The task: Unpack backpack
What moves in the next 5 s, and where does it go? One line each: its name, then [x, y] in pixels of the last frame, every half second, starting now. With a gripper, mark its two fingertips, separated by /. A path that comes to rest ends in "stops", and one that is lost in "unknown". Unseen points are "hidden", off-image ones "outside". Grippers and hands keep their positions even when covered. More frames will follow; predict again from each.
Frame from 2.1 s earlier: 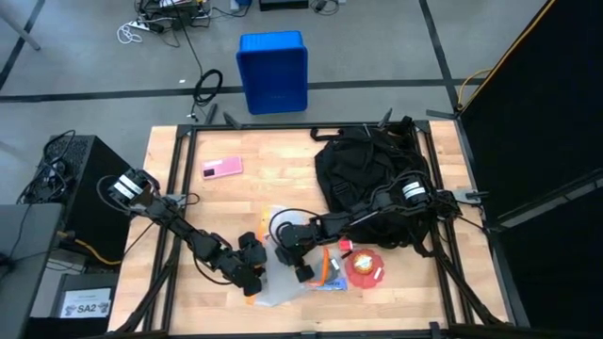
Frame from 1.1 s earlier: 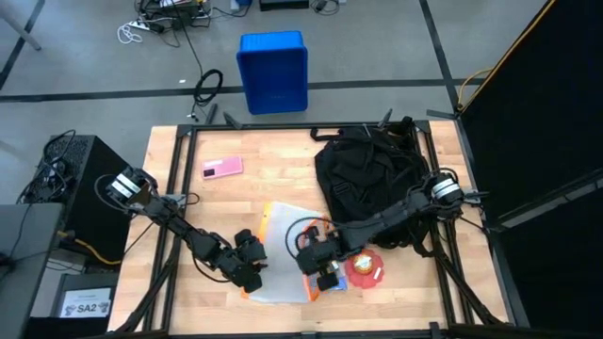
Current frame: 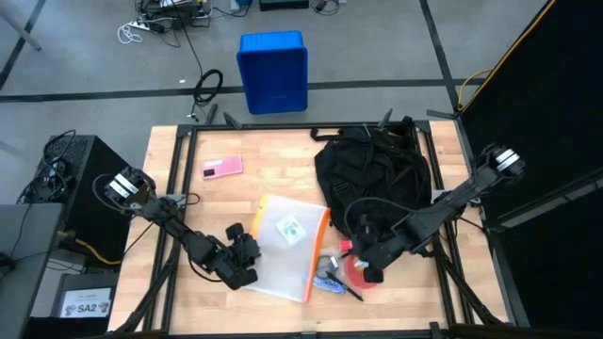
translucent pouch with orange zipper: [285, 248] [280, 246] [278, 247] [278, 247] [277, 247] [275, 242] [273, 244] stops
blue and white card box: [290, 229] [286, 228] [286, 228] [286, 228] [286, 228] [283, 221] [276, 218] [272, 218] [274, 220] [276, 221] [288, 226]
robot's left gripper: [256, 248]/[257, 252] [252, 248]/[252, 249] [257, 253]/[257, 254] [264, 244]/[264, 245] [269, 232]/[269, 232] [270, 225]/[270, 225] [272, 229]/[272, 229] [271, 230]/[271, 230] [269, 234]/[269, 234] [254, 230]/[254, 230] [251, 229]/[251, 229]
robot's right gripper: [348, 254]/[348, 254] [333, 258]/[333, 258] [317, 247]/[317, 242] [320, 243]/[320, 235] [314, 233]/[315, 226] [300, 224]/[301, 215] [278, 235]/[281, 214] [274, 233]/[278, 211] [275, 229]/[277, 214] [277, 232]/[279, 216] [290, 236]/[291, 219]

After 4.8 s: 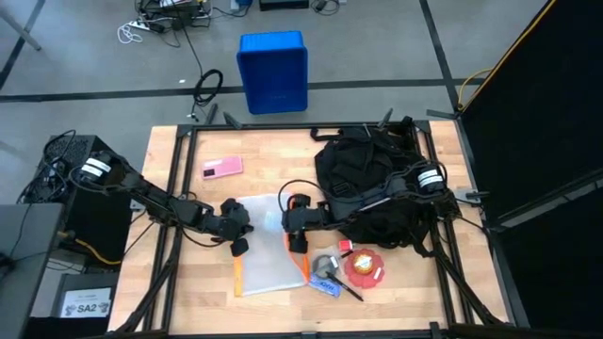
blue and white card box: [277, 222] [305, 233] [321, 226] [331, 221] [325, 232] [320, 235] stops
robot's left gripper: [251, 229]/[251, 229] [250, 228]/[250, 228] [251, 228]/[251, 228] [252, 227]/[252, 227] [253, 227]/[253, 227] [253, 226]/[253, 226] [265, 229]/[265, 229] [274, 271]/[274, 271] [281, 275]/[281, 275] [289, 289]/[289, 291] [297, 271]/[295, 288]
robot's right gripper: [283, 233]/[285, 217] [303, 242]/[304, 225] [327, 237]/[330, 220] [333, 233]/[338, 217] [327, 240]/[332, 223] [317, 244]/[319, 228] [309, 240]/[310, 236] [310, 243]/[310, 243] stops

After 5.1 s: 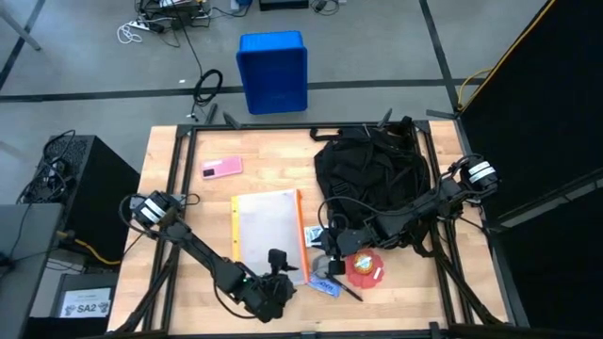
translucent pouch with orange zipper: [269, 240] [269, 237] [268, 233] [268, 228] [273, 230] [281, 232] [254, 209] [244, 214] [236, 233] [262, 264] [269, 260]
robot's left gripper: [298, 269]/[297, 288] [299, 265]/[298, 280] [294, 259]/[294, 273] [294, 264]/[294, 265] [287, 252]/[287, 252] [255, 243]/[255, 243] [229, 215]/[229, 215] [224, 215]/[224, 215] [230, 264]/[230, 264] [245, 272]/[245, 272] [230, 255]/[230, 255]
robot's right gripper: [312, 245]/[311, 243] [311, 245]/[311, 243] [311, 245]/[311, 243] [311, 246]/[311, 244] [316, 266]/[316, 265] [321, 270]/[321, 270] [320, 268]/[320, 267] [315, 257]/[315, 256] stops

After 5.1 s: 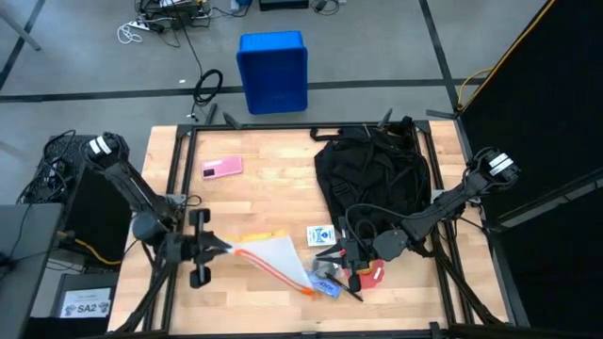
translucent pouch with orange zipper: [269, 258] [270, 245] [271, 232] [271, 231] [267, 225] [268, 227] [269, 228] [270, 224] [272, 216] [274, 209] [277, 209]
robot's left gripper: [231, 249]/[231, 249] [231, 232]/[231, 232] [231, 232]/[231, 232] [231, 231]/[231, 231] [231, 231]/[231, 231] [231, 231]/[231, 231] [234, 235]/[234, 235] [249, 247]/[249, 249] [258, 259]/[257, 272] [262, 251]/[266, 264] [274, 252]/[279, 263]
robot's right gripper: [316, 258]/[315, 258] [312, 254]/[312, 253] [305, 241]/[305, 230] [304, 253]/[303, 238] [300, 239]/[301, 229] [309, 230]/[309, 226] [303, 214]/[303, 214] [284, 204]/[284, 204] [277, 183]/[277, 183] stops

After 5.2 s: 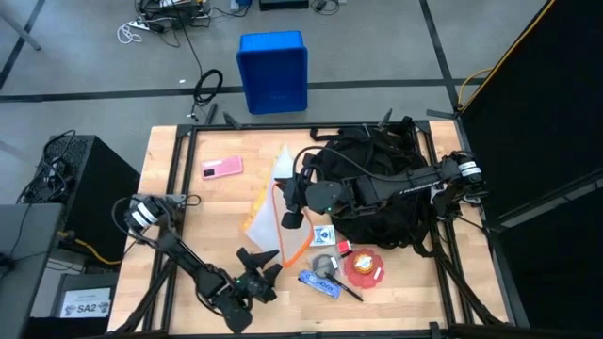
translucent pouch with orange zipper: [279, 209] [285, 204] [281, 209] [278, 213] [272, 206] [269, 197] [267, 201] [266, 204] [265, 205] [263, 207] [262, 217]
robot's left gripper: [279, 251]/[284, 260] [285, 239]/[292, 247] [289, 243]/[289, 243] [261, 237]/[261, 237] [244, 217]/[244, 217] stops
robot's right gripper: [275, 180]/[275, 180] [276, 187]/[276, 187] [284, 194]/[284, 194] [295, 196]/[295, 196] [291, 193]/[291, 193] [289, 209]/[289, 209] [300, 223]/[298, 214] [305, 208]/[304, 194] [304, 204]/[301, 192] [294, 195]/[293, 189] [296, 201]/[296, 201]

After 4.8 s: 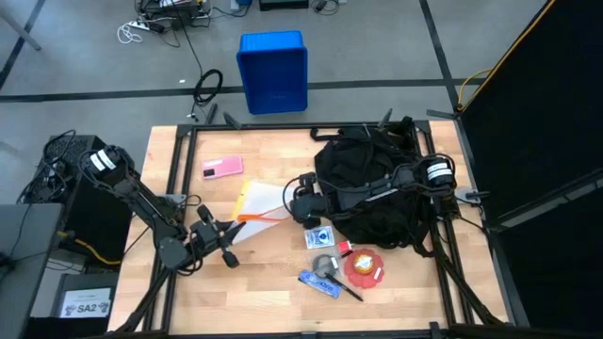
translucent pouch with orange zipper: [263, 207] [261, 232] [261, 235] [263, 237] [265, 231] [266, 234] [265, 233] [265, 233] [265, 236] [268, 234] [269, 229]
robot's right gripper: [296, 196]/[296, 195] [290, 208]/[290, 208] [295, 213]/[295, 213] [315, 226]/[315, 226] [311, 204]/[311, 204] [309, 206]/[309, 203] [310, 216]/[310, 202] [296, 229]/[295, 216] [292, 221]/[292, 214] [305, 204]/[305, 203] [307, 193]/[307, 193]

